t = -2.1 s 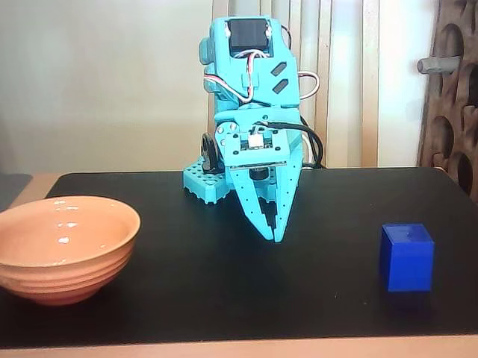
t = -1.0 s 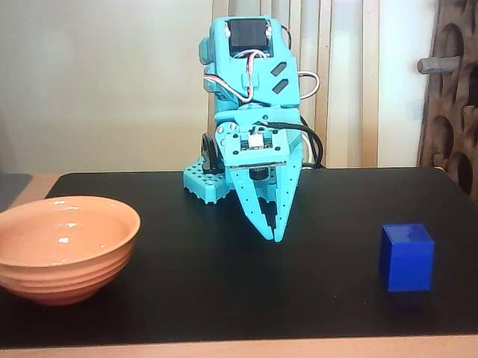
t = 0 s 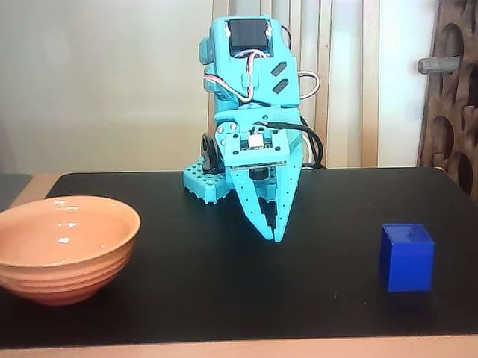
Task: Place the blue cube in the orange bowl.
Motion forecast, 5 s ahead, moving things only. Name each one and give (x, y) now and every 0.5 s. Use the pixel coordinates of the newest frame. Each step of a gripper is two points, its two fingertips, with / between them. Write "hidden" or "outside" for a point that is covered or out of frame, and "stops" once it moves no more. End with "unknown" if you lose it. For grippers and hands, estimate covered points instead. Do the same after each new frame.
gripper: (274, 241)/(274, 241) (274, 243)/(274, 243) (274, 246)/(253, 248) (279, 244)/(214, 250) (281, 246)/(212, 254) (282, 233)/(212, 239) (287, 210)/(213, 217) (298, 185)/(218, 194) (331, 195)/(249, 206) (393, 199)/(310, 219) (428, 206)/(349, 231)

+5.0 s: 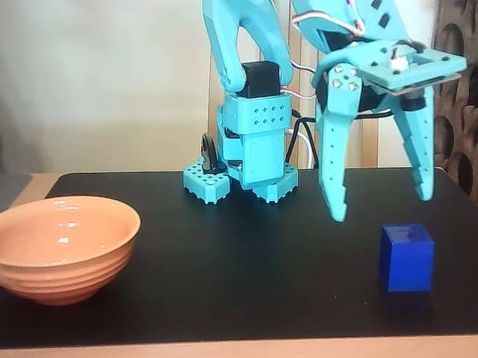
blue cube: (407, 257) (407, 257) (407, 257) (405, 257) (409, 256) (414, 255) (417, 254) (417, 254) (417, 254) (413, 220) (329, 181)
gripper: (428, 206)/(349, 231) (474, 211)/(399, 242) (467, 229)/(393, 261) (442, 248)/(369, 275) (440, 255)/(369, 282) (447, 256)/(383, 281) (447, 257)/(408, 272) (447, 257)/(409, 272) (447, 256)/(410, 272) (450, 221)/(410, 240) (375, 171)/(329, 191)

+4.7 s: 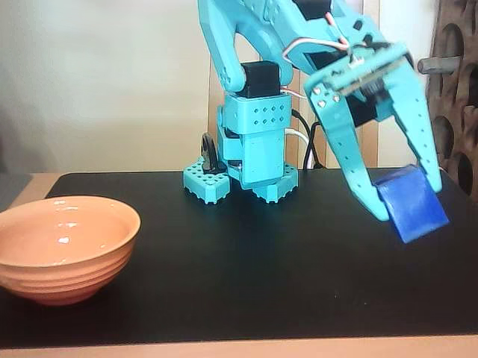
blue cube: (410, 204) (275, 166) (140, 132) (74, 125) (52, 161) (55, 206) (55, 234) (55, 244) stops
gripper: (439, 196)/(397, 218) (299, 157)/(250, 173) (155, 126)/(114, 133) (74, 111)/(45, 113) (45, 161)/(22, 157) (50, 211)/(26, 204) (43, 244)/(20, 235) (50, 266)/(27, 256) (52, 268)/(24, 255) (35, 237)/outside (25, 176)/outside

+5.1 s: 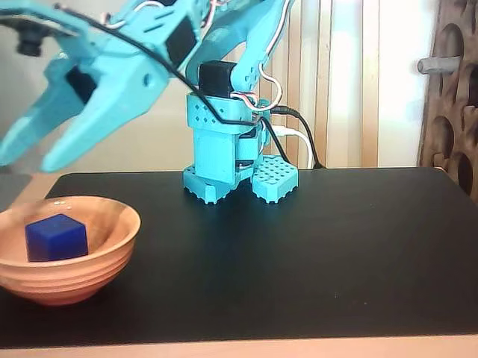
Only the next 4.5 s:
gripper: (41, 170)/outside (106, 165)/(53, 161) (228, 162)/(160, 166) (296, 178)/(229, 189) (299, 199)/(235, 211) (277, 218)/(219, 226) (270, 235)/(217, 241) (264, 246)/(216, 248) (264, 243)/(257, 243) (264, 242)/(264, 242)

